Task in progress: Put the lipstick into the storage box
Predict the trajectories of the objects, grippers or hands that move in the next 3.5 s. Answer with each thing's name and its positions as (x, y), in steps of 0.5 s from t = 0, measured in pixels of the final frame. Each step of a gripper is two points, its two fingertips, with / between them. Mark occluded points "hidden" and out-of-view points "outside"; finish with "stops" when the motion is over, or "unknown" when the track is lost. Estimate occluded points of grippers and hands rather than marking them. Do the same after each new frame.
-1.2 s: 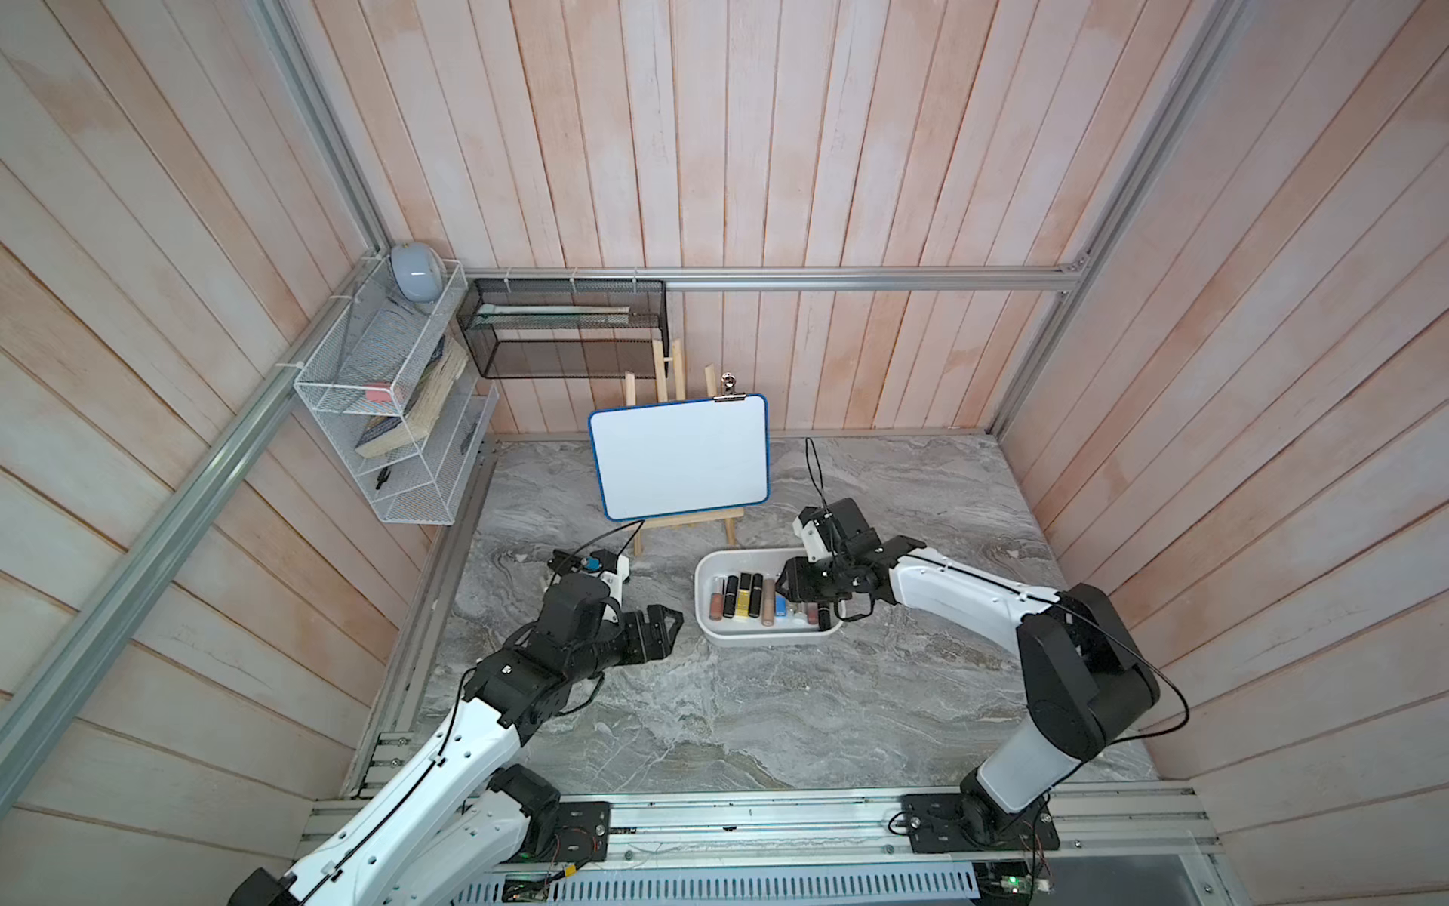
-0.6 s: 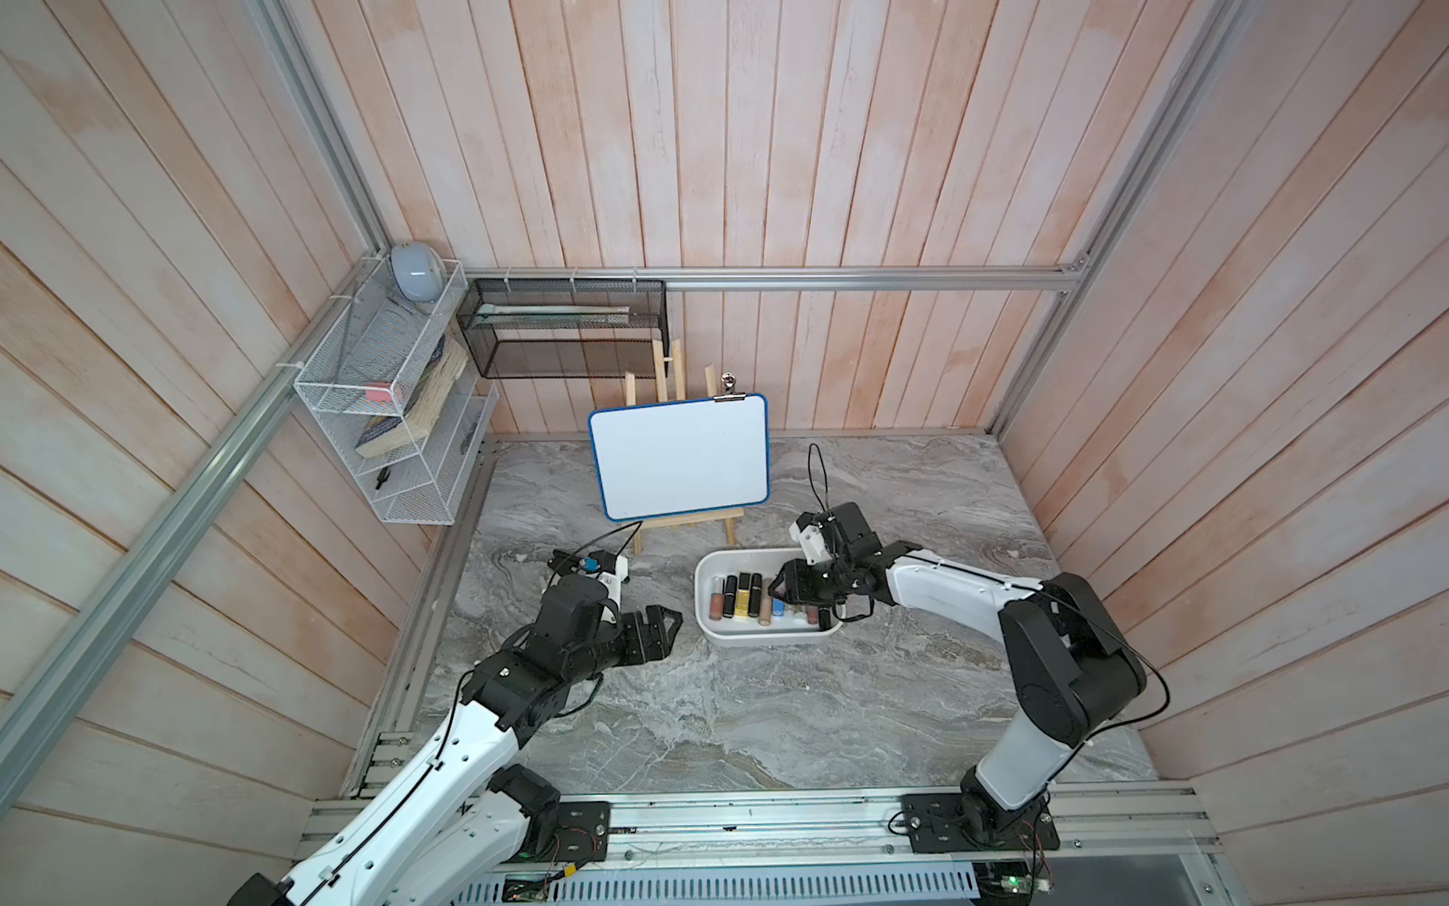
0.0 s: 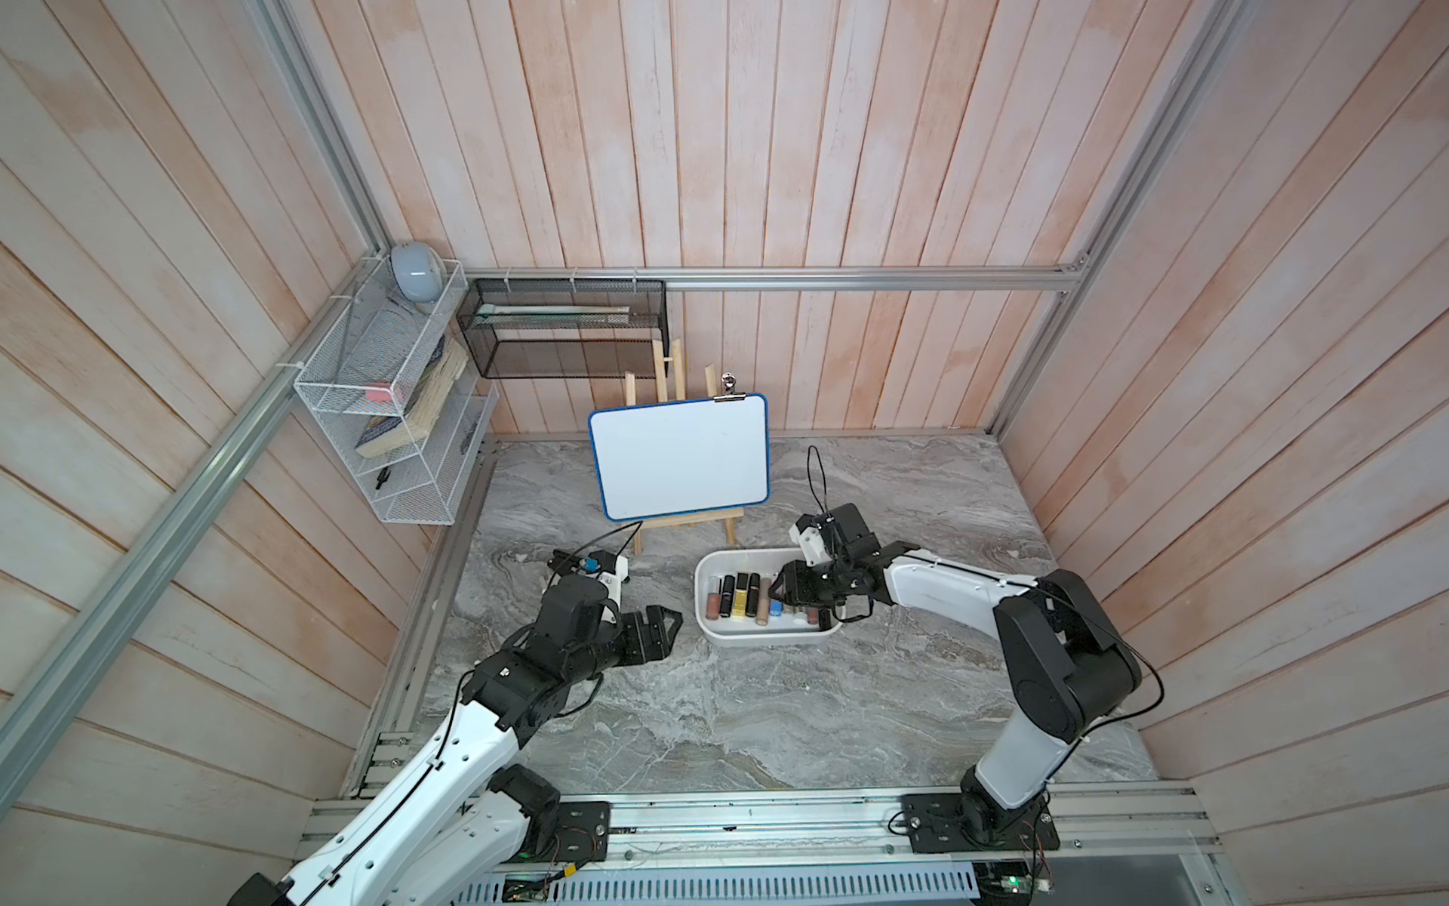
robot's left gripper: (635, 625)/(680, 619) (630, 620)/(677, 614) (616, 583)/(668, 576) (561, 565)/(620, 555) (520, 545)/(581, 530) (528, 557)/(585, 548) (528, 554)/(585, 548) (514, 555)/(570, 543)
robot's right gripper: (769, 593)/(789, 595) (777, 555)/(797, 553) (845, 576)/(875, 563) (924, 541)/(965, 543) (955, 554)/(994, 563) (949, 557)/(988, 566) (946, 545)/(987, 553) (935, 545)/(993, 557)

